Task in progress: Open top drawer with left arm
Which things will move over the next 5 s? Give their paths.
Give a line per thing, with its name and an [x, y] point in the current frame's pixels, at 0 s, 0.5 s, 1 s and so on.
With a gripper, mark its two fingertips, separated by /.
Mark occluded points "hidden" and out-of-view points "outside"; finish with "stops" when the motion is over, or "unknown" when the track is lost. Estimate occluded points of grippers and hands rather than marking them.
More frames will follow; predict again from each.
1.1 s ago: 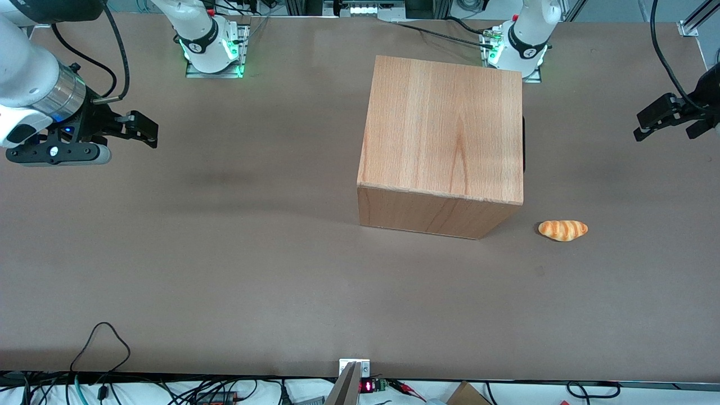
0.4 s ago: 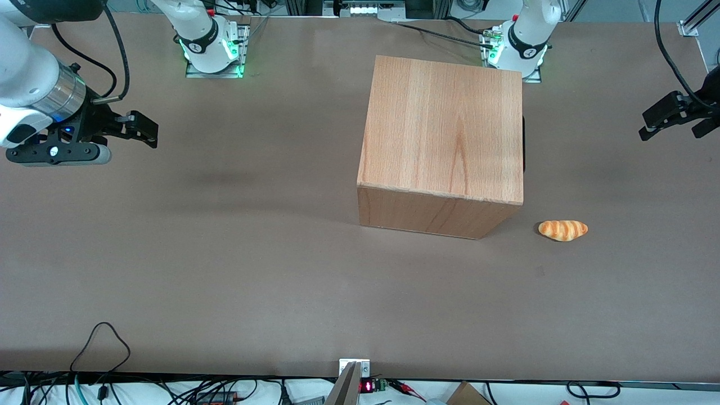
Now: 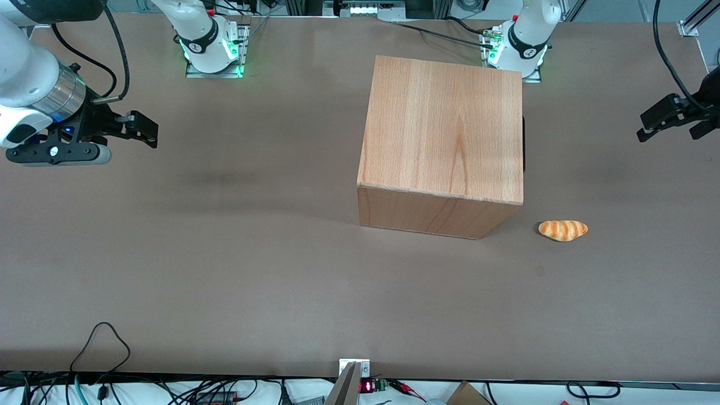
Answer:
wooden top drawer with black handle: [468, 147] [468, 147] [468, 147] [468, 147] [468, 147] [468, 147] [468, 147] [476, 148] [485, 149] [505, 151] [523, 152]
right gripper: [641, 117]/[639, 137] [608, 126]/[603, 143] [579, 131]/[573, 144] [557, 139]/[551, 150] [544, 140]/[537, 152] [533, 141]/[528, 152] [525, 142]/[520, 152] [531, 145]/[526, 155] [539, 148]/[533, 158] [559, 149]/[554, 158] [577, 151]/[573, 159]

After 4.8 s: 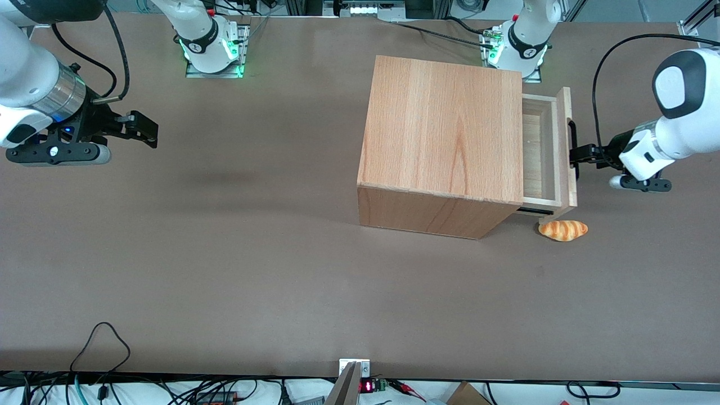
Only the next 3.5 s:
wooden top drawer with black handle: [519, 152] [532, 153] [544, 155] [555, 156] stops
right gripper: [573, 151]/[568, 159] [587, 152]/[583, 159] [599, 153]/[596, 159] [611, 153]/[608, 160] [624, 149]/[620, 158] [638, 142]/[633, 154] [652, 134]/[645, 150] [641, 129]/[636, 147]

